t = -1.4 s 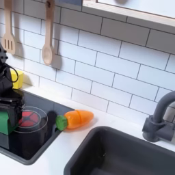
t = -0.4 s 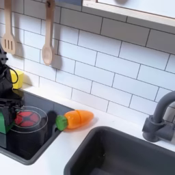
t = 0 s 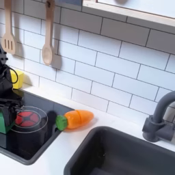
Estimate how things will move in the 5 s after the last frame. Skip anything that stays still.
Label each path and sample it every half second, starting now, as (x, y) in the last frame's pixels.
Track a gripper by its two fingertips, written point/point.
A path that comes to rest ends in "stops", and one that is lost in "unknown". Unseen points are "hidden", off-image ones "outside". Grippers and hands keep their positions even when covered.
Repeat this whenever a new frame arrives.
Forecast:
green block: (4, 119) (4, 113) (4, 106) (3, 101) (3, 100) stops
gripper: outside/(9, 119) outside/(9, 114) outside/(9, 105) outside/(7, 99) outside/(7, 97) outside/(11, 105) outside/(11, 102) outside/(9, 95) outside/(10, 96) outside/(9, 96) outside/(5, 96)

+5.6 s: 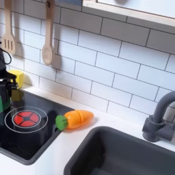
green block: (1, 99) (3, 99) (5, 98) (4, 93) (3, 96) (5, 104) (5, 111) (4, 115) (2, 116) (1, 118) (1, 119)
gripper: outside/(5, 96) outside/(7, 97) outside/(9, 95) outside/(9, 90) outside/(8, 92) (1, 99)/(11, 100) outside/(10, 107) outside/(9, 111) outside/(7, 113) outside/(5, 115) outside/(5, 115)

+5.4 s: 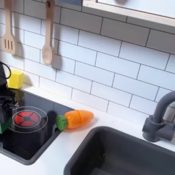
green block: (1, 119) (0, 121) (0, 122) (1, 124) stops
gripper: outside/(4, 117) outside/(4, 119) outside/(4, 119) outside/(5, 122) outside/(5, 122) outside/(10, 123) outside/(10, 122) outside/(9, 116) outside/(12, 119) outside/(12, 119) outside/(10, 120)

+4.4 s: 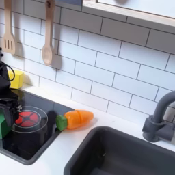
green block: (1, 125) (1, 125) (1, 125) (1, 125) (1, 125) (0, 125) (0, 125) (0, 121) (0, 113) (1, 106) (4, 108)
gripper: outside/(12, 119) outside/(10, 120) outside/(10, 121) outside/(10, 123) outside/(10, 125) outside/(9, 127) outside/(5, 126) outside/(4, 125) outside/(4, 118) outside/(7, 104) outside/(8, 108)

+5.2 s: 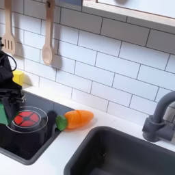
green block: (5, 110) (12, 113) (22, 116) (35, 120) (46, 122) (59, 130) (73, 138) (76, 145) (78, 150) (65, 138) (46, 126)
gripper: (0, 109)/(11, 110) (9, 111)/(20, 113) (18, 116)/(29, 118) (33, 119)/(45, 121) (42, 120)/(54, 123) (54, 127)/(66, 130) (68, 135)/(80, 140) (72, 142)/(84, 147) (74, 148)/(86, 153) (62, 138)/(74, 143) (43, 125)/(54, 128)

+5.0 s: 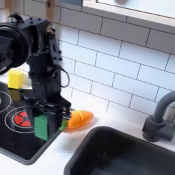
green block: (46, 126) (19, 125) (3, 125) (2, 125) (0, 124) stops
gripper: (43, 125)/(54, 128) (17, 124)/(28, 127) (0, 123)/(11, 126) outside/(5, 123) outside/(0, 124) outside outside outside outside/(3, 133) outside/(2, 102) outside

